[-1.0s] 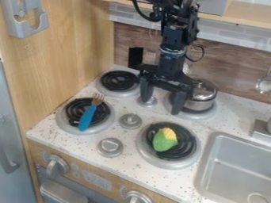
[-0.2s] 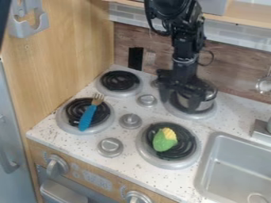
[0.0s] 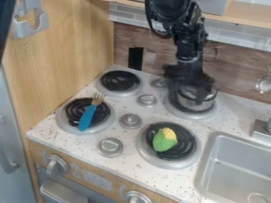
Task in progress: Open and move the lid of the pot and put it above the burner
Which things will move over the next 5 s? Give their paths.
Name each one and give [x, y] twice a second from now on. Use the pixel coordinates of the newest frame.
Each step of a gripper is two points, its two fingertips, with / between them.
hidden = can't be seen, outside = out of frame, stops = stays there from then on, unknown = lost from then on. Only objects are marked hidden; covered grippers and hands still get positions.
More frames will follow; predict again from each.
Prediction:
silver pot lid: [198, 89] [198, 89] [198, 90] [199, 90] [189, 84] [176, 77] [147, 74] [131, 76] [125, 86] [126, 83] [122, 85]
black robot gripper: [172, 97]/[199, 105] [182, 82]/[209, 90] [186, 84]/[210, 90] [193, 84]/[208, 89] [185, 80]/[195, 84] [173, 75]/[180, 77] [143, 69]/[151, 70] [128, 73]/[135, 74] [122, 84]/[129, 85] [122, 81]/[130, 82] [111, 71]/[127, 73]

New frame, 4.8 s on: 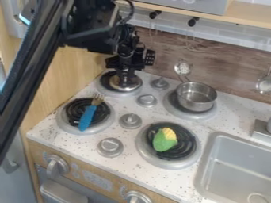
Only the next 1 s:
silver pot lid: [126, 83] [119, 87] [118, 88]
black robot gripper: [122, 81]/[130, 82] [102, 61]/[127, 65] [115, 62]/[142, 63]

